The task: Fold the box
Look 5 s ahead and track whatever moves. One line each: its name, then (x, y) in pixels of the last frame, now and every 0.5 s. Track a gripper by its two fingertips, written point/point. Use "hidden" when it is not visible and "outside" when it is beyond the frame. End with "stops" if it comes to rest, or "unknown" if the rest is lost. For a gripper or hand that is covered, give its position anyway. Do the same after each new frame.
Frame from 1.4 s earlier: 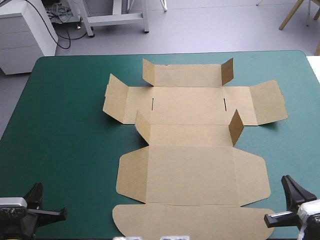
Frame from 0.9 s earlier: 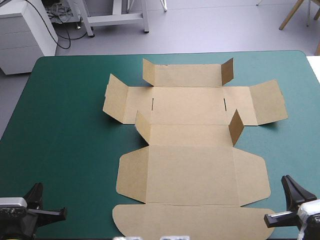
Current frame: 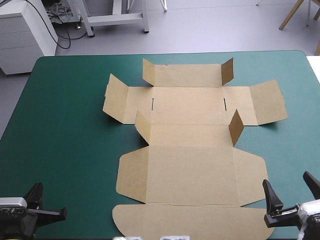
brown cardboard box: (193, 152) (193, 152) (193, 152) (193, 152) (193, 152) (191, 154) (187, 157) (179, 159) (169, 161) (165, 160) (165, 160)
right gripper: (265, 181)/(306, 173) (252, 158)/(288, 152) (239, 136)/(271, 132) (228, 121)/(255, 119) (222, 128)/(249, 126) (220, 130)/(239, 128) (221, 129)/(228, 128) (206, 123)/(208, 122) (184, 116)/(185, 113) (168, 115)/(168, 113) (165, 117)/(165, 110)

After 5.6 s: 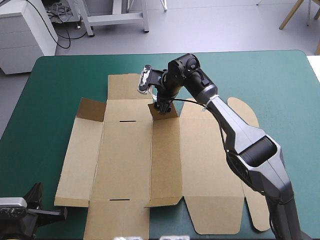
brown cardboard box: (165, 160) (165, 160) (165, 160) (165, 160) (165, 160) (165, 160) (165, 160) (165, 160) (171, 158) (181, 157) (182, 157)
left gripper: (37, 184)/(41, 184) (34, 184)/(44, 183) (23, 181)/(55, 179) (24, 162)/(53, 161) (24, 142)/(52, 143) (42, 140)/(65, 138) (54, 150)/(69, 148) (65, 159)/(79, 156) (77, 161)/(83, 159) (83, 157)/(85, 155) (86, 147)/(88, 145)
right gripper: (162, 114)/(163, 98) (169, 99)/(180, 88) (196, 91)/(216, 84) (224, 122)/(250, 115) (252, 153)/(283, 146) (265, 176)/(274, 173) (266, 182)/(270, 180) stops

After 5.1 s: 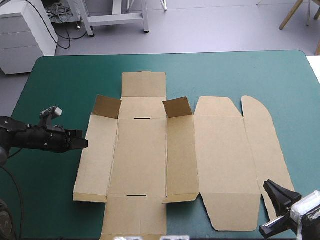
brown cardboard box: (182, 157) (182, 157) (182, 157) (182, 157) (182, 157) (182, 157) (183, 156) (187, 156) (172, 154) (158, 153) (168, 156)
left gripper: (86, 145)/(88, 143) (83, 130)/(85, 129) (68, 131)/(77, 129) (67, 144)/(82, 140) (79, 158)/(97, 152) (89, 165)/(110, 157) (93, 161)/(114, 154) (109, 159)/(113, 158) (99, 138)/(102, 138) (91, 118)/(93, 119) (112, 109)/(114, 111)

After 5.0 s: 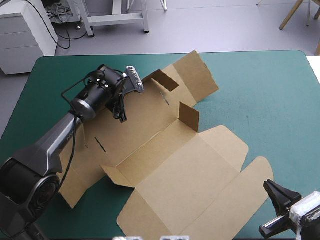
brown cardboard box: (168, 155) (170, 158) (174, 165) (172, 164) (172, 164) (172, 164) (172, 164) (172, 164) (170, 164) (164, 166) (162, 166)
left gripper: (111, 109)/(113, 111) (139, 97)/(140, 95) (153, 105)/(153, 102) (151, 114)/(151, 111) stops
right gripper: (265, 182)/(269, 179) (265, 182)/(269, 179) (265, 182)/(269, 179) (264, 182)/(269, 179) (257, 185)/(278, 175) (244, 156)/(274, 146) (230, 106)/(259, 104) (234, 96)/(260, 95) (234, 113)/(259, 115) (232, 128)/(253, 128) (217, 139)/(224, 138)

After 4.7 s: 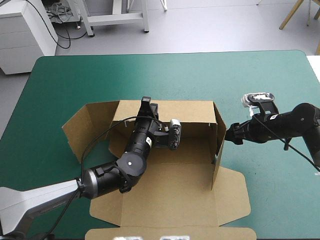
brown cardboard box: (162, 166) (162, 166) (162, 166) (158, 166) (151, 166) (149, 166) (163, 167) (179, 160) (182, 157) (180, 157) (176, 159)
left gripper: (150, 115)/(150, 112) (150, 115)/(150, 112) (150, 115)/(150, 112) (148, 114)/(148, 111) (145, 113)/(145, 109) (145, 119)/(145, 103) (150, 127)/(150, 104) (153, 130)/(153, 106) (151, 126)/(150, 103) (100, 96)/(112, 107) (46, 102)/(51, 93)
right gripper: (224, 137)/(231, 136) (213, 141)/(218, 139) (201, 144)/(205, 143) (196, 143)/(205, 140) (195, 138)/(212, 133) (195, 136)/(214, 131) (204, 129)/(217, 126) (215, 113)/(222, 112) (218, 106)/(222, 105) (217, 106)/(221, 105) (215, 108)/(219, 107)

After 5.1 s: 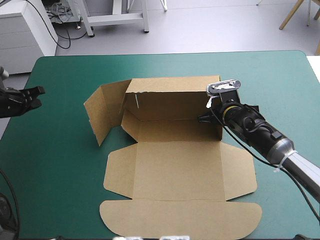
brown cardboard box: (175, 160) (171, 159) (171, 164) (171, 166) (171, 167) (171, 169) (171, 169) (171, 169) (171, 169) (172, 170) (174, 158)
left gripper: (40, 104)/(44, 91) (45, 116)/(45, 100) (45, 116)/(45, 100) (45, 116)/(45, 100) (45, 116)/(45, 100) (46, 116)/(46, 100) (46, 116)/(46, 100) (46, 116)/(46, 100) (46, 116)/(46, 100) (46, 116)/(46, 100) (46, 116)/(47, 102)
right gripper: (215, 108)/(219, 107) (215, 109)/(219, 108) (219, 122)/(223, 122) (215, 118)/(226, 118) (209, 111)/(228, 110) (203, 104)/(231, 102) (210, 97)/(238, 98) (210, 110)/(237, 111) (204, 126)/(229, 124) (212, 127)/(223, 126) (221, 112)/(225, 111)

